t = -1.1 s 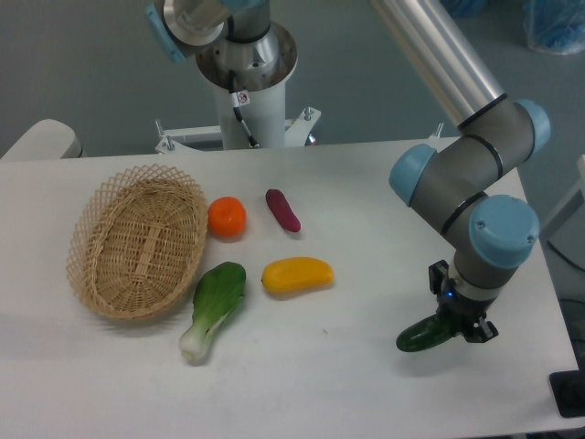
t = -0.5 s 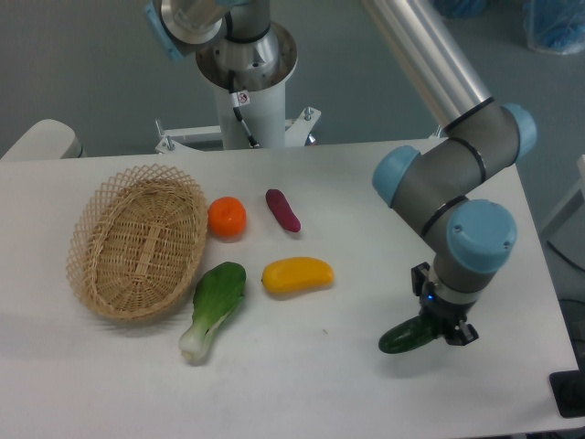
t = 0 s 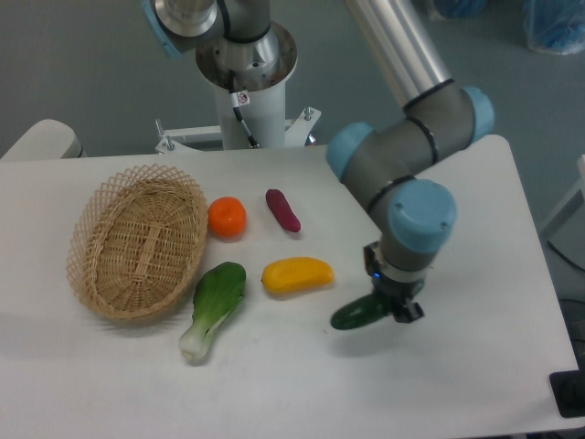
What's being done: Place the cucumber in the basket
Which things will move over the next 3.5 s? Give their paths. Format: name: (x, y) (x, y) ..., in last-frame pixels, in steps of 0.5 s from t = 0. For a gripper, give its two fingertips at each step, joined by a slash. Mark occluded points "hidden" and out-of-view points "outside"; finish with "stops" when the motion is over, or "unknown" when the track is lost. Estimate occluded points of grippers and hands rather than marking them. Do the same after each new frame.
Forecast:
dark green cucumber: (373, 307) (309, 273) (246, 257) (183, 242) (144, 239) (145, 251) stops
gripper: (388, 307)/(384, 301) (322, 273)/(320, 267) (253, 247)/(252, 240) (183, 237)/(181, 230) (150, 246)/(145, 230) (153, 261)/(140, 219) (234, 284)/(212, 243) (346, 323)/(317, 280)

